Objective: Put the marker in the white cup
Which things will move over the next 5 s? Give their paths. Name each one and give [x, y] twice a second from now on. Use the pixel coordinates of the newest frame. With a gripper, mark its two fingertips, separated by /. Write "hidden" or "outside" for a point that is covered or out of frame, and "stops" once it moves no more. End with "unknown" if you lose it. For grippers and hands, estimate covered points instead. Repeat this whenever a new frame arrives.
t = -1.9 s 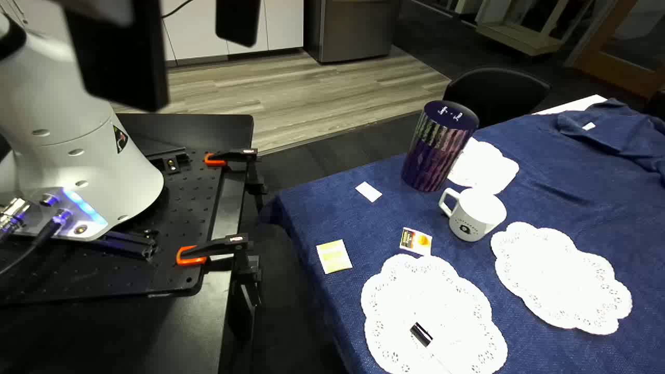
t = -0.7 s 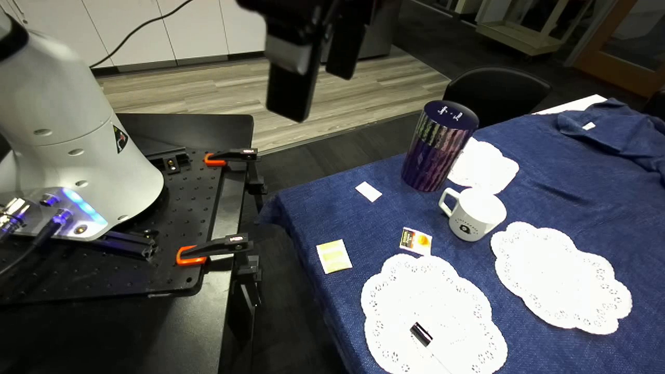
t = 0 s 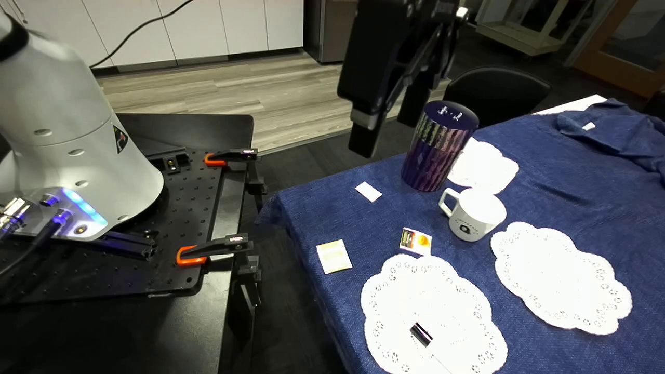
gripper: [371, 152]/[410, 124] [392, 205]/[432, 167] [392, 207]/[432, 169] [387, 218]/[428, 182] [397, 250]/[438, 215] [421, 292]/[464, 258] [423, 323]/[465, 296] [427, 352]/[467, 327] [428, 354]/[469, 329] [428, 348]/[467, 323] [423, 357]/[462, 332]

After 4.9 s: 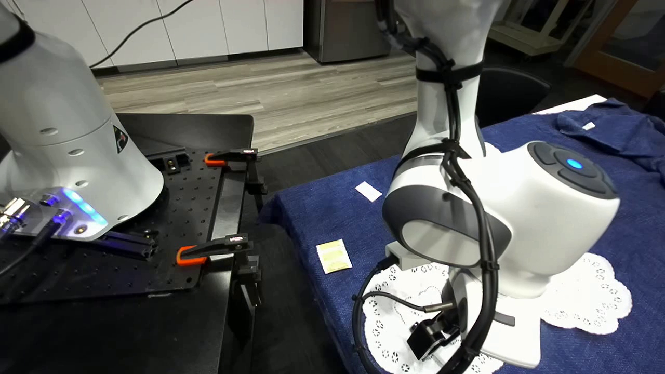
white marker with black cap: [442, 357] [442, 357] [446, 357] [447, 352] [457, 343] [476, 328] [483, 304] [470, 280] [464, 272] [475, 260] [483, 241]
gripper: [424, 354]/[463, 329] [427, 360]/[454, 342] [438, 355]/[446, 350] [436, 354]/[444, 348] [444, 336]/[450, 329] [463, 324]/[466, 315] [467, 300]/[469, 291] [456, 276]/[456, 267] [450, 270]/[451, 261] [460, 257]/[459, 248] [472, 245]/[470, 237]

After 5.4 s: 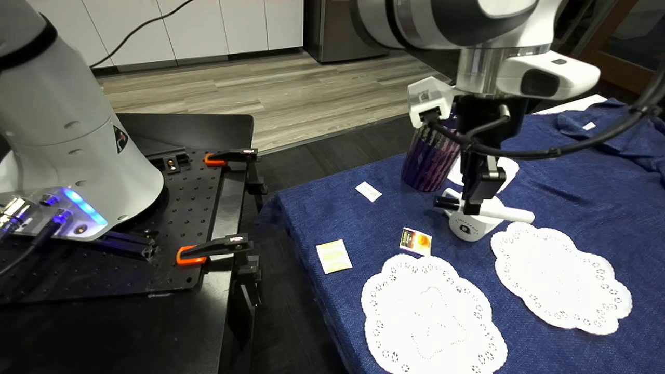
white marker with black cap: [484, 210] [484, 179] [492, 161] [498, 154] [503, 153] [500, 142] [503, 135] [503, 131] [503, 120] [503, 103] [513, 98]
gripper: [473, 212]/[470, 205] [472, 180]/[469, 174] [484, 158]/[480, 152] [483, 159]/[479, 153] [492, 157]/[488, 151] [494, 149]/[487, 142] [507, 144]/[498, 137] [509, 141]/[499, 135] [506, 117]/[497, 110] [510, 109]/[500, 102] [516, 114]/[505, 109]

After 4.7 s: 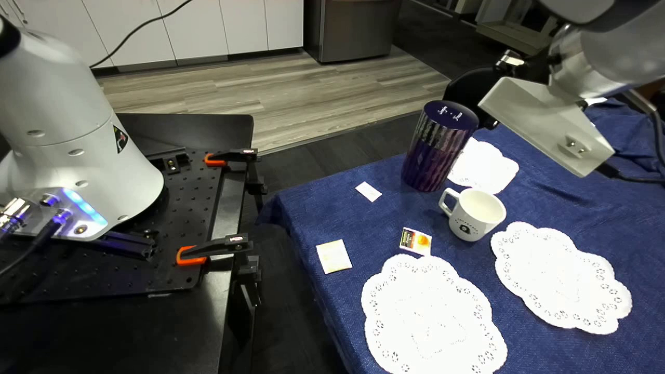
white marker with black cap: [503, 98] [518, 98] [527, 106] [532, 112] hidden hidden hidden [504, 150] [501, 161] [501, 169] [502, 175]
gripper: [511, 109]/[502, 102] [516, 117]/[506, 112] [520, 120]/[509, 115] [538, 127]/[526, 123] [520, 143]/[509, 140] [505, 159]/[494, 155] [504, 160]/[494, 156] [501, 157]/[491, 153] [494, 172]/[484, 168] [497, 180]/[487, 176] [497, 184]/[488, 180]

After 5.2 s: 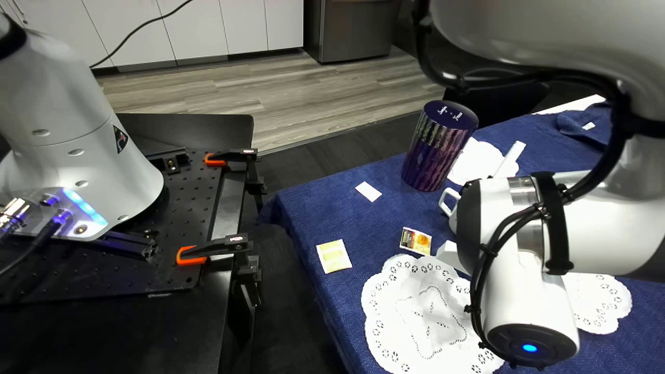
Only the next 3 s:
white marker with black cap: [501, 178] [496, 186] [491, 194] [488, 199] hidden hidden [486, 203]
gripper: [496, 187]/[486, 183] [497, 193]/[480, 186] [512, 202]/[472, 185] [525, 189]/[480, 171] [536, 153]/[487, 137] [534, 112]/[481, 98] [529, 90]/[474, 77]

